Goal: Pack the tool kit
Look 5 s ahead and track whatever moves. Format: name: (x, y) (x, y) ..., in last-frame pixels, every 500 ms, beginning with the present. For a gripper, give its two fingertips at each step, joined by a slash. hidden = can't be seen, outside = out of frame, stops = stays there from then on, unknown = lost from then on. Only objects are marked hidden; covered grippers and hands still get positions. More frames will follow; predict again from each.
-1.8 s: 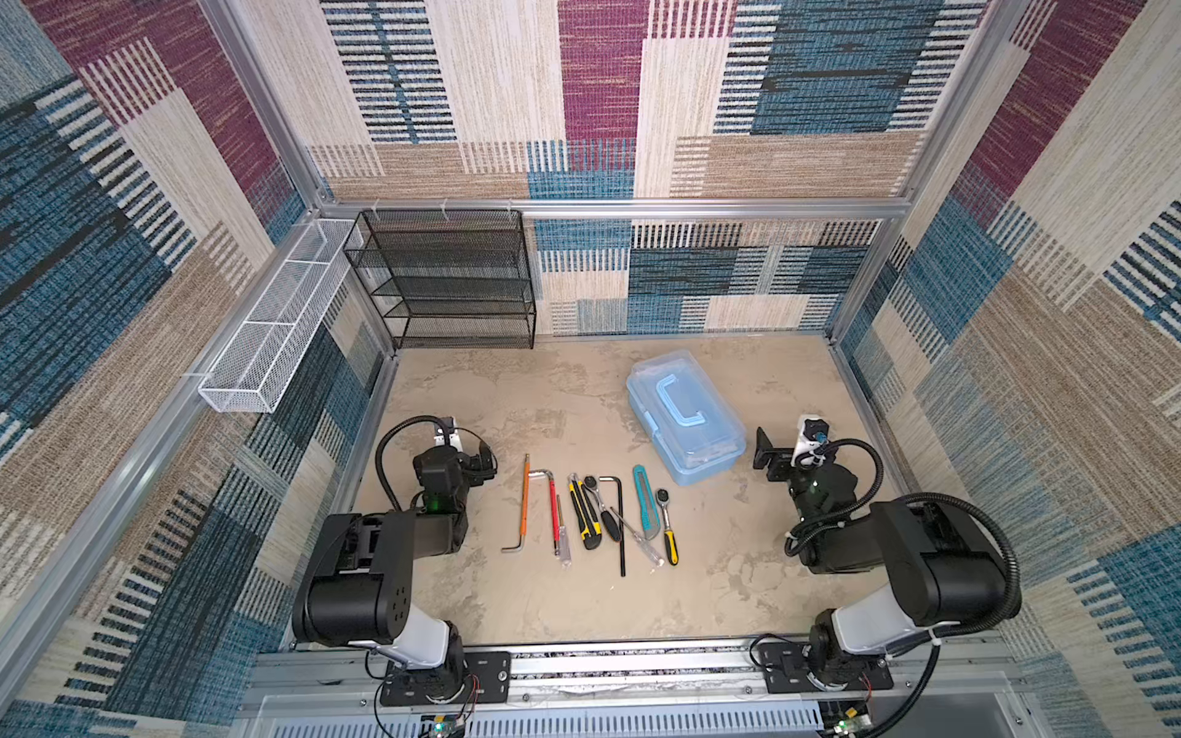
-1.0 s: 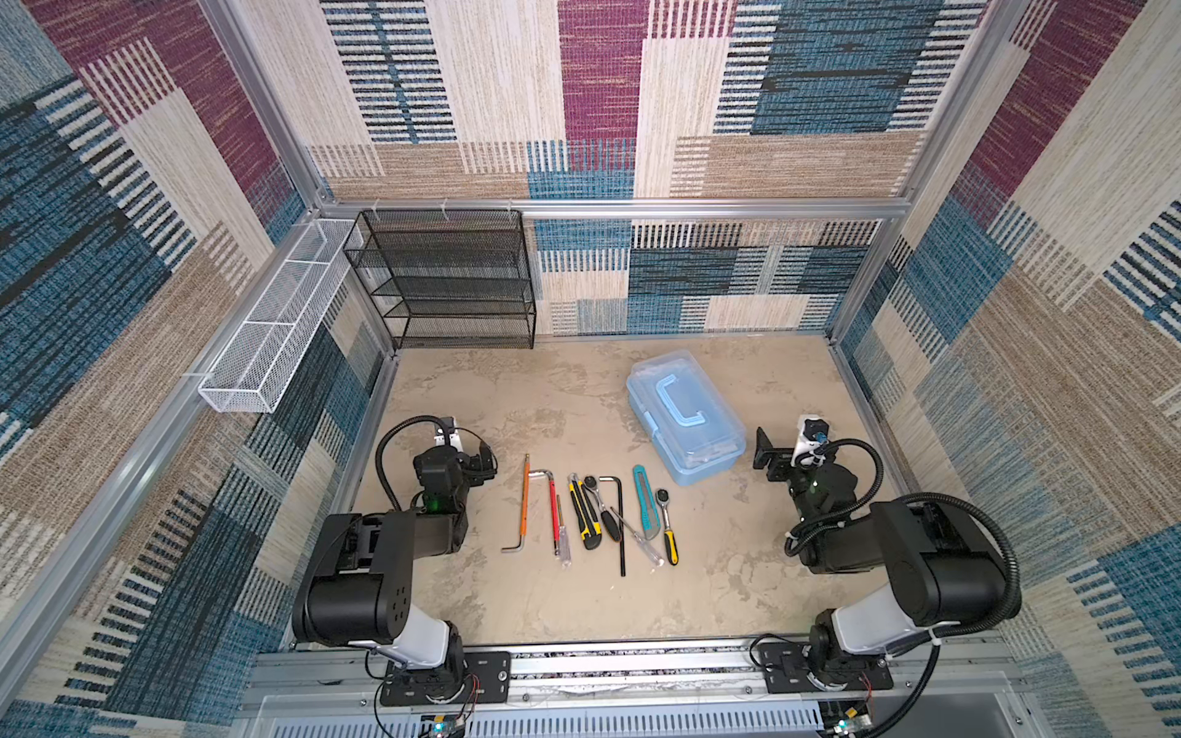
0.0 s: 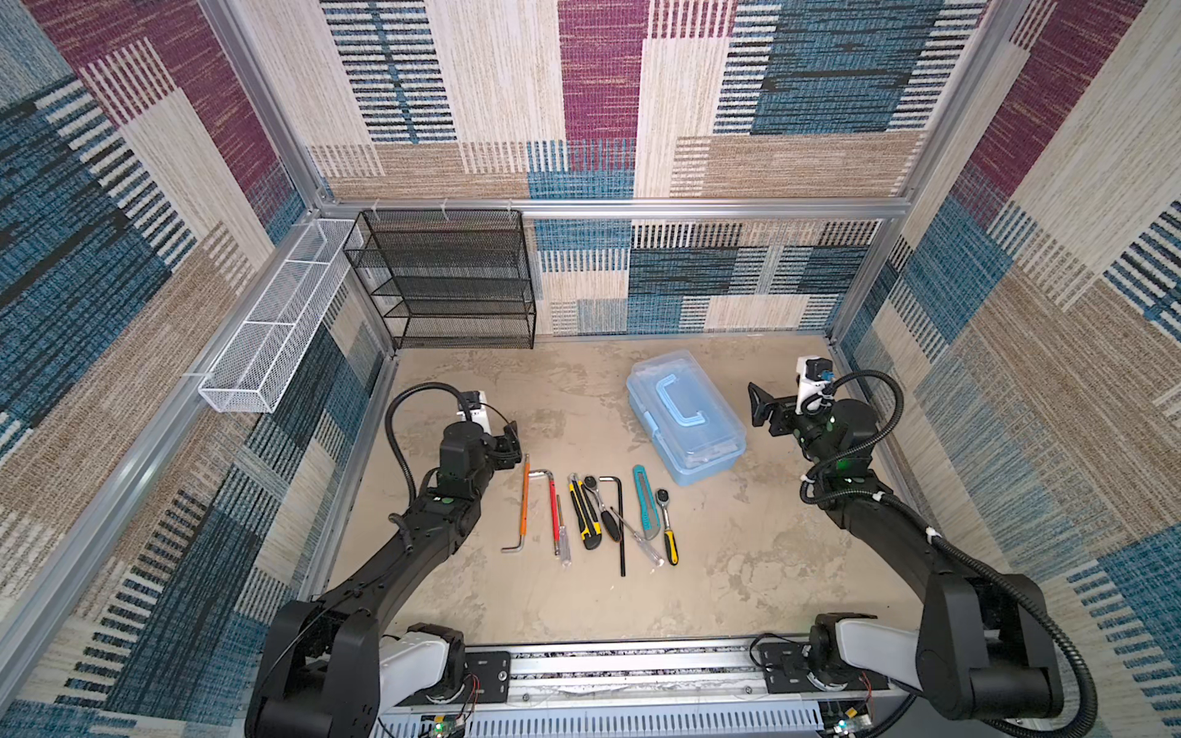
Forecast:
robot's left gripper: (479, 428)/(514, 424) (550, 439)/(583, 447) (570, 454)/(601, 464) (584, 452)/(614, 462) (604, 456)/(631, 464) (618, 458)/(643, 462) (618, 460)/(644, 463) (622, 458)/(646, 457) (623, 449)/(645, 445) (634, 445)/(652, 437) (640, 437)/(654, 428)
robot's right gripper: (750, 385)/(795, 378) (691, 383)/(729, 367) (682, 393)/(718, 375) (680, 396)/(711, 379) (680, 398)/(707, 384) (676, 399)/(707, 385) (679, 399)/(706, 388) (675, 401)/(700, 389) stops

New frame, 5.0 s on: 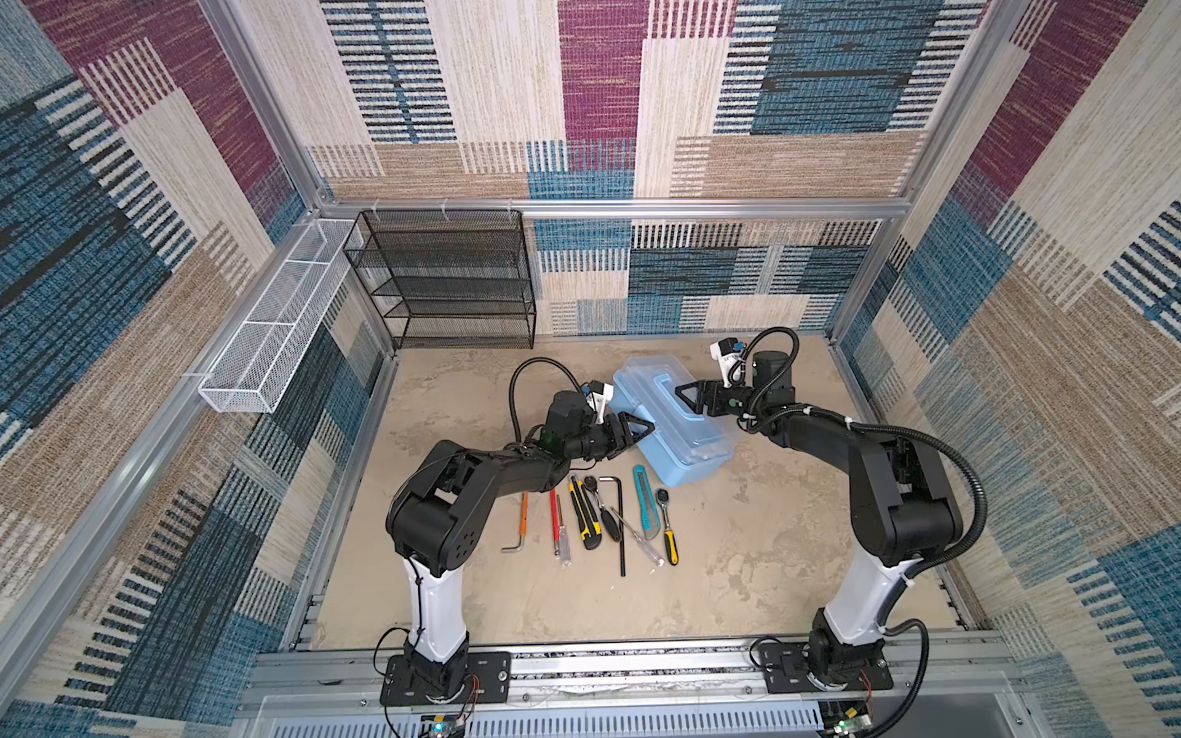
robot's left gripper: (640, 437)/(654, 427) (645, 428)/(655, 417) (648, 421)/(654, 410) (649, 418)/(653, 406) (649, 415)/(653, 403) (652, 407)/(656, 396) (655, 387)/(657, 380) (648, 388)/(650, 379) (637, 389)/(643, 380) (622, 416)/(634, 407) (626, 410)/(639, 401)
robot's right gripper: (675, 397)/(697, 395) (679, 395)/(701, 395) (683, 392)/(705, 393) (685, 391)/(707, 392) (687, 391)/(709, 394) (690, 391)/(711, 395) (684, 424)/(699, 428) (684, 425)/(700, 430) (686, 423)/(703, 428) (686, 419)/(703, 424) (684, 408)/(700, 413)

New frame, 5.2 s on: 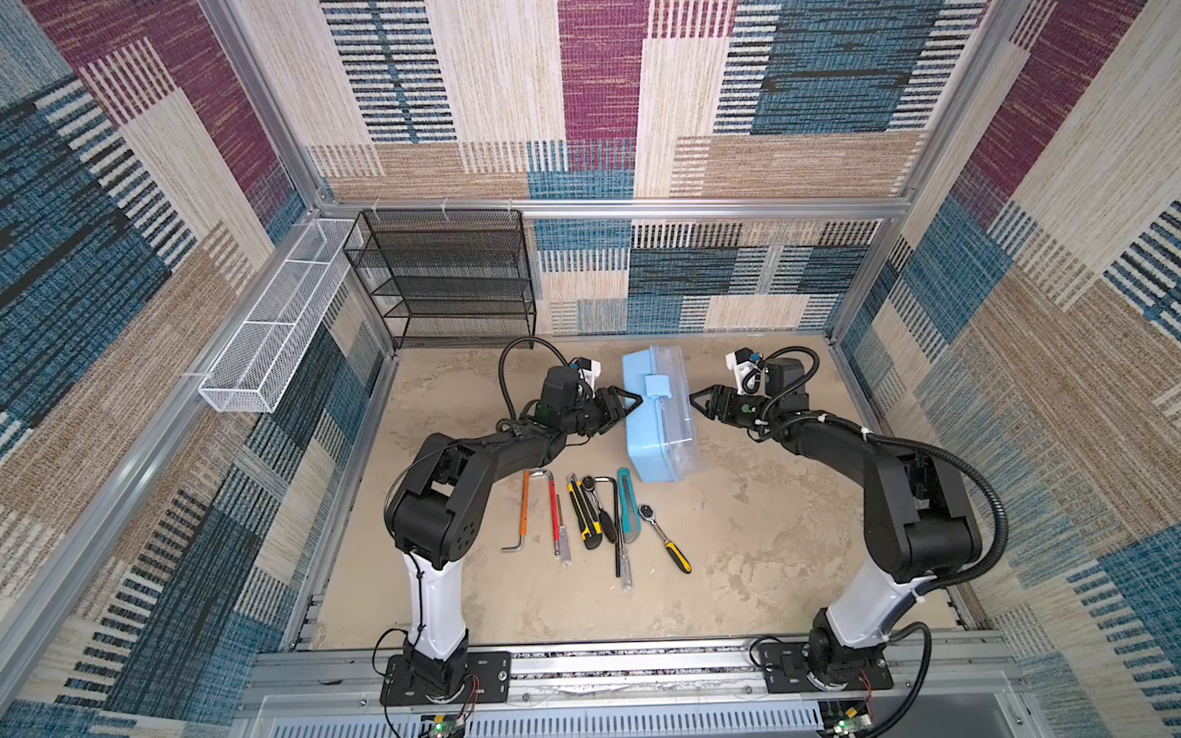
blue toolbox with clear lid: (659, 413) (670, 416) (680, 419) (685, 422) (685, 423) (685, 423) (685, 423) (687, 422) (683, 422) (674, 424) (667, 422)
robot's left gripper: (631, 412)/(644, 402) (654, 436)/(667, 426) (637, 445)/(650, 435) (625, 447)/(639, 437) (621, 447)/(637, 438) (633, 437)/(647, 429) (641, 426)/(652, 418) (642, 418)/(652, 408) (641, 404)/(650, 394) (629, 397)/(637, 386) (615, 398)/(623, 387)
robot's right gripper: (686, 399)/(702, 404) (686, 381)/(703, 384) (685, 393)/(701, 395) (682, 399)/(699, 401) (667, 402)/(683, 402) (663, 404)/(677, 403) (663, 405)/(677, 405) (661, 408)/(674, 408) (657, 405)/(667, 407) (653, 404)/(658, 407) (651, 389)/(654, 392)

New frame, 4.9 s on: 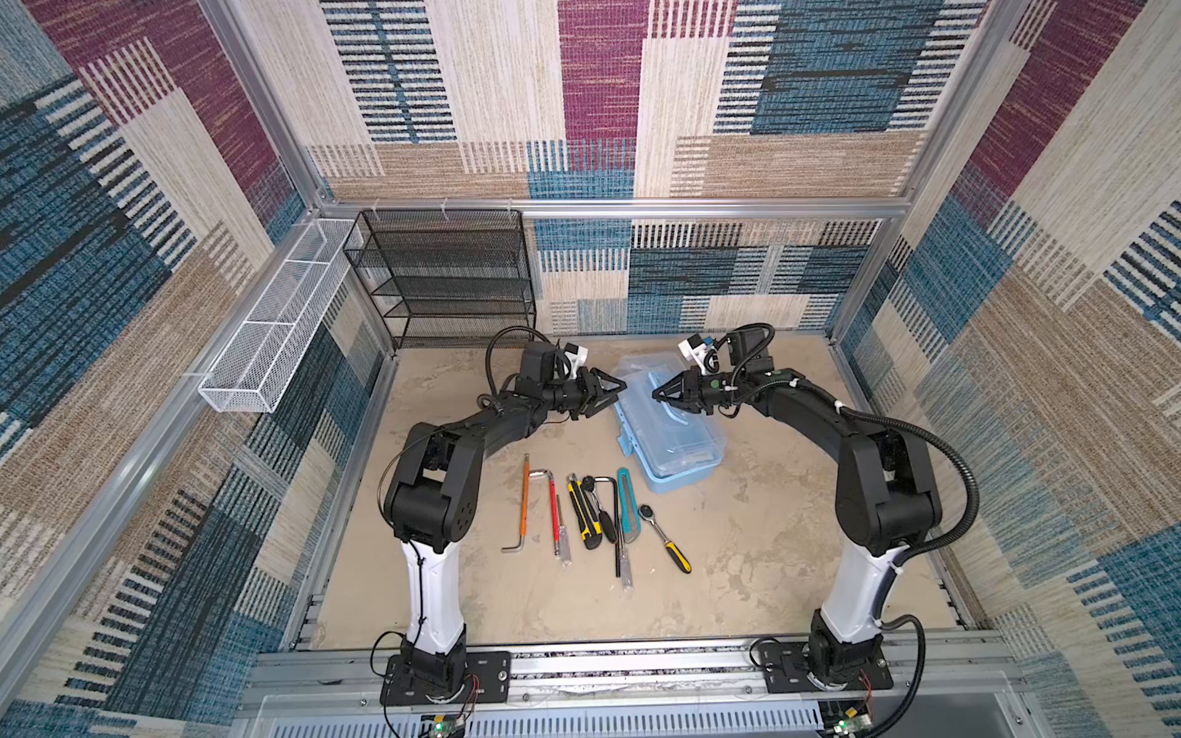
blue toolbox with clear lid: (668, 423) (666, 420) (665, 419) (666, 418) (662, 417) (653, 416) (646, 412) (641, 408) (633, 403) stops
robot's left gripper: (618, 397)/(626, 386) (616, 402)/(623, 390) (627, 400)/(633, 388) (628, 404)/(634, 392) (640, 393)/(643, 381) (644, 380)/(645, 373) (650, 365)/(651, 362) (653, 361)/(654, 358) (651, 354)/(652, 351) stops
robot's right gripper: (653, 394)/(656, 397) (652, 385)/(654, 389) (656, 382)/(657, 386) (658, 382)/(659, 386) (660, 381)/(660, 385) (659, 373)/(663, 382) (668, 365)/(678, 377) (679, 366)/(698, 378) (689, 375)/(709, 386) stops

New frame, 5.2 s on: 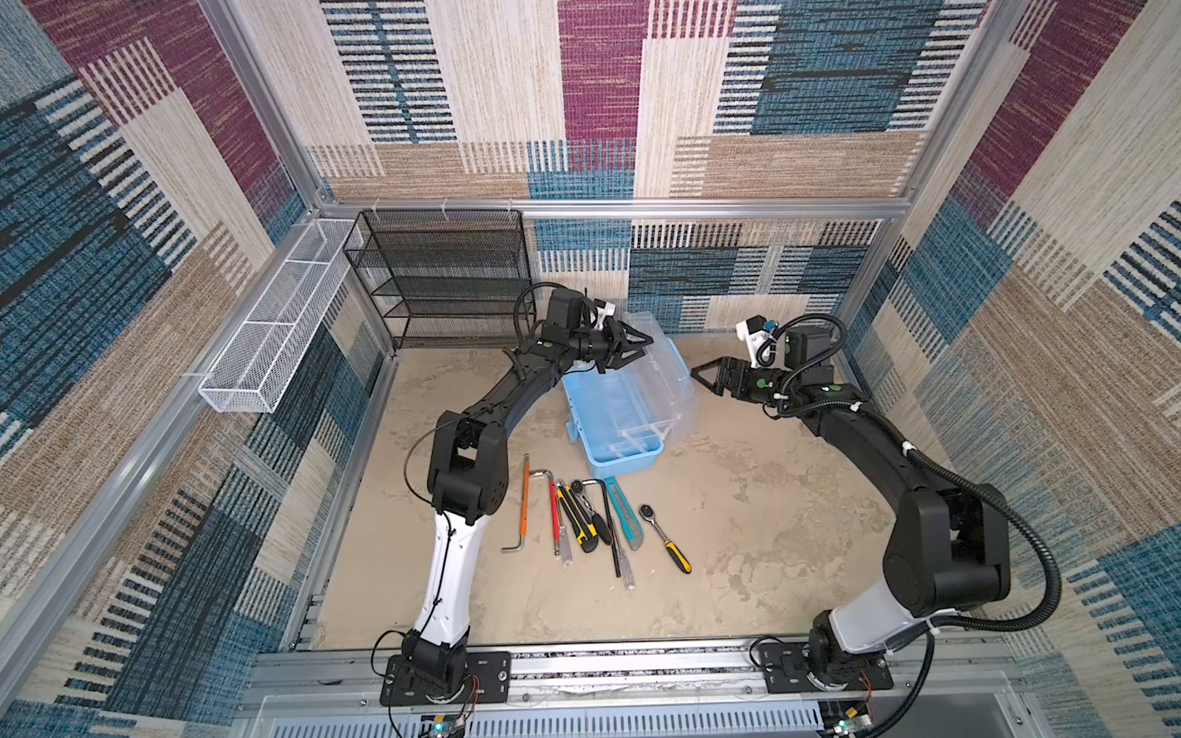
blue toolbox with clear lid: (629, 397) (629, 397) (629, 397) (629, 397) (631, 397) (634, 397) (638, 398) (642, 400) stops
robot's left gripper: (647, 350)/(653, 340) (646, 352)/(655, 336) (645, 352)/(654, 336) (642, 355)/(652, 340) (624, 358)/(634, 340) (590, 382)/(602, 367) (572, 415)/(587, 404) (577, 424)/(591, 415) (600, 414)/(613, 406) (605, 415)/(620, 406) (569, 422)/(600, 412)
robot's right gripper: (692, 372)/(715, 378) (693, 370)/(719, 375) (679, 366)/(709, 366) (652, 372)/(689, 364) (654, 375)/(690, 367) (660, 382)/(696, 375) (680, 386)/(714, 381) (698, 394)/(731, 393) (719, 390)/(752, 393) (724, 402)/(758, 405) (665, 463)/(698, 456)

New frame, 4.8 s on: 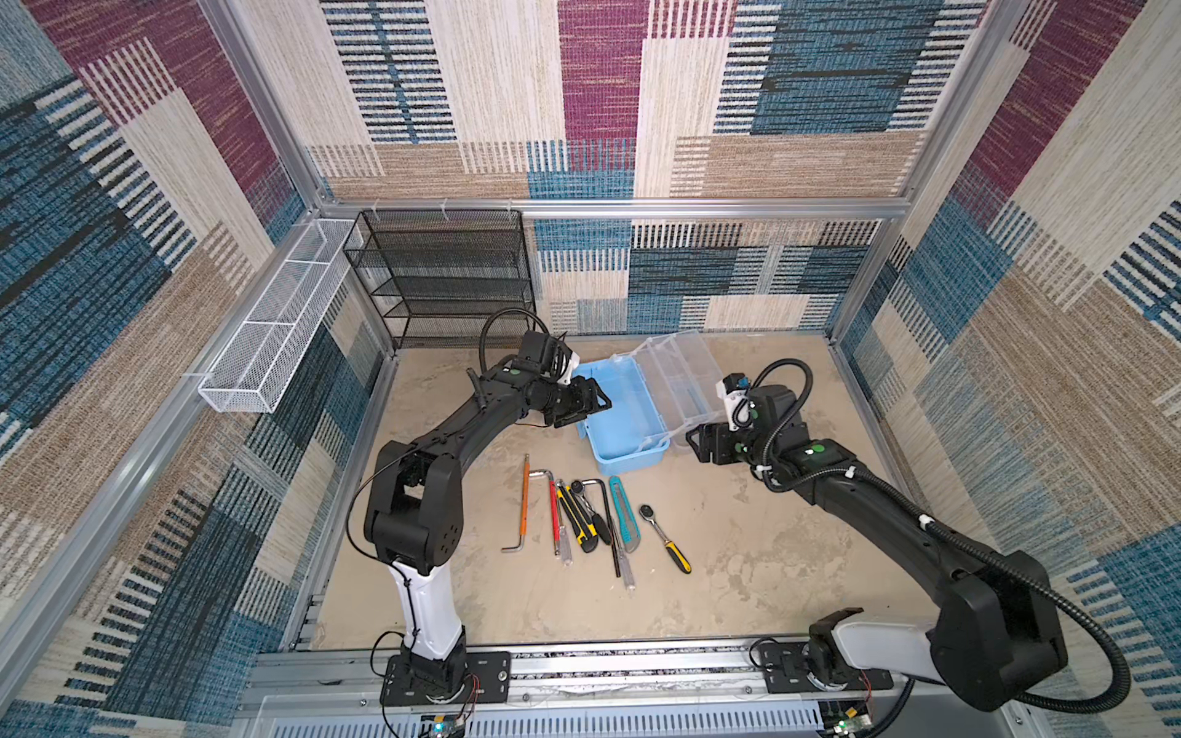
ratchet with yellow and black handle: (666, 539) (666, 539) (666, 539) (660, 534) (669, 517) (686, 494) (689, 457) (684, 413) (679, 371) (673, 375) (672, 378)
robot's left gripper: (586, 415)/(610, 405) (531, 441)/(573, 430) (502, 455)/(545, 443) (492, 456)/(536, 444) (492, 459)/(536, 446) (494, 463)/(538, 451) (501, 465)/(544, 454) (503, 468)/(546, 458) stops
robot's right gripper: (688, 436)/(721, 432) (643, 507)/(672, 495) (652, 528)/(673, 519) (650, 524)/(660, 519) (657, 518)/(661, 516) (672, 487)/(676, 486) (697, 433)/(702, 432) (692, 375)/(696, 374) (669, 357)/(673, 356) (663, 363)/(667, 362) (656, 352)/(680, 349)

